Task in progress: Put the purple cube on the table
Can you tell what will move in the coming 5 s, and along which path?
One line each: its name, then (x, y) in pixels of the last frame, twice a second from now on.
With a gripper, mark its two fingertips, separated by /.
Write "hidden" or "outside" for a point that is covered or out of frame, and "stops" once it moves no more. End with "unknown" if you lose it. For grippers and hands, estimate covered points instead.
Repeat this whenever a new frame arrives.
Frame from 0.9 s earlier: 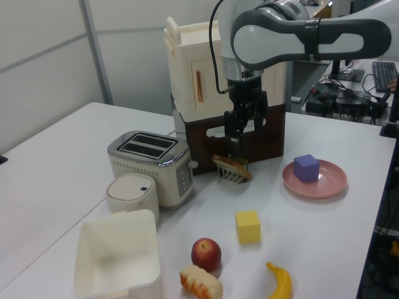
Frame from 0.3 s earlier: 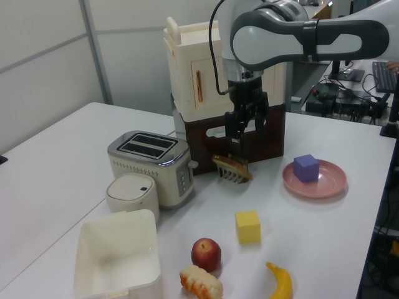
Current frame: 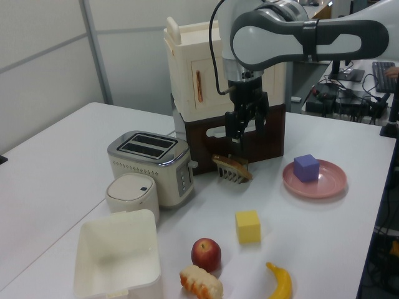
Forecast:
purple cube: (306, 168) (306, 168) (306, 168) (306, 168) (306, 168) (306, 168) (300, 168) (275, 169) (246, 185) (235, 206) (234, 207)
gripper: (259, 134)/(240, 150) (261, 133)/(242, 149) (278, 133)/(263, 147) (302, 147)/(292, 162) (315, 144)/(317, 159) (312, 152)/(320, 167) (305, 160)/(310, 169) (291, 149)/(294, 157) (251, 178)/(249, 189) (245, 179)/(238, 197) (249, 146)/(232, 161)

